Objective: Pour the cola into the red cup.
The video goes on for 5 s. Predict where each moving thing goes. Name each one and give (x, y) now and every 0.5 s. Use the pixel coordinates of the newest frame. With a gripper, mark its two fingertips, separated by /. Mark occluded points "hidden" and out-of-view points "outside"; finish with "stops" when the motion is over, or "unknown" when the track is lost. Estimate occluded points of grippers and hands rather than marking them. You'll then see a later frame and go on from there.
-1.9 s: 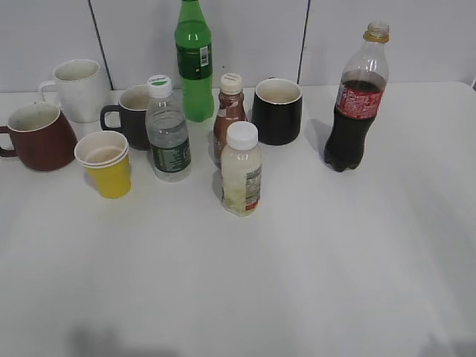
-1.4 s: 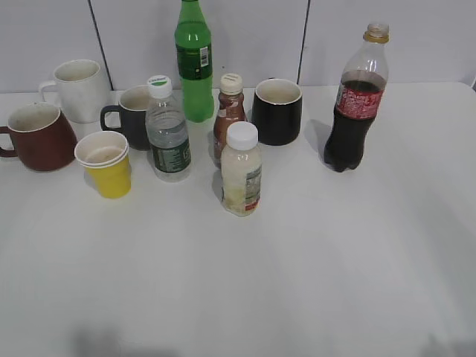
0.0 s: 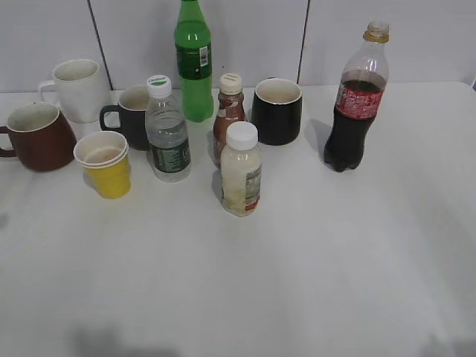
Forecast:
dark red mug: (39, 137) (39, 137) (39, 137) (39, 137) (36, 134) (26, 97) (28, 62) (57, 70) (97, 86) (164, 108) (222, 117)
cola bottle with red label: (357, 101) (357, 101) (357, 101) (357, 101) (357, 101) (357, 101) (357, 101) (357, 101) (358, 98) (346, 80) (333, 57)
robot's left gripper: outside outside/(2, 150) outside/(1, 147) outside/(12, 138) (8, 134)/(12, 135) outside outside (17, 47)/(21, 48) (60, 62)/(64, 64) (134, 85)/(137, 87) (189, 87)/(192, 89)
robot's right gripper: outside outside outside outside outside outside (384, 124)/(429, 119) (347, 109)/(387, 102) (336, 98)/(361, 93) (321, 81)/(345, 55) (313, 75)/(328, 38)

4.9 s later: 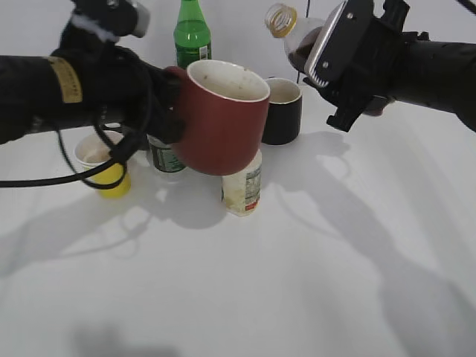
dark red mug: (219, 117) (232, 114) (239, 108) (236, 98) (229, 76) (221, 55) (79, 57) (26, 105) (43, 141) (46, 147) (46, 147)
cola bottle with red label: (333, 61) (332, 44) (331, 34) (330, 33) (326, 35) (322, 38) (364, 48) (367, 58) stops
robot's left gripper: (183, 86)/(186, 88) (198, 89)/(202, 91) (205, 82)/(209, 85) (206, 80)/(209, 83) (206, 80)/(209, 83) (191, 43)/(194, 45) (5, 53)/(9, 54) outside (18, 140)/(21, 140) (16, 141)/(23, 142) (8, 150)/(24, 151)
robot's right gripper: (312, 77)/(329, 41) (313, 61)/(323, 20) (314, 50)/(319, 8) (315, 46)/(317, 5) (315, 46)/(317, 5) (300, 55)/(317, 16) (347, 54)/(378, 41) (339, 60)/(369, 48) stops

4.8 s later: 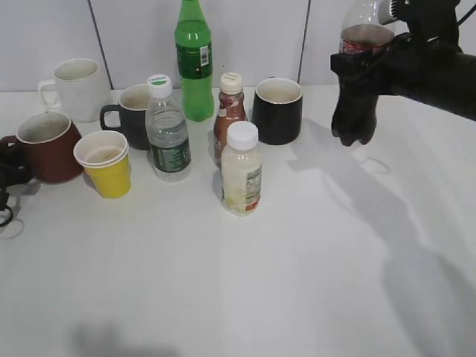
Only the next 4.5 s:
cola bottle with red label: (364, 60) (363, 61) (356, 79) (348, 110) (347, 116) stops
robot's left gripper: (11, 147)/(25, 148) (3, 154)/(21, 155) outside/(10, 158) outside outside outside stops
robot's right gripper: (337, 61)/(366, 50) (337, 61)/(366, 50) (333, 78)/(361, 69) (324, 111)/(350, 102) (332, 68)/(374, 53) outside outside outside stops

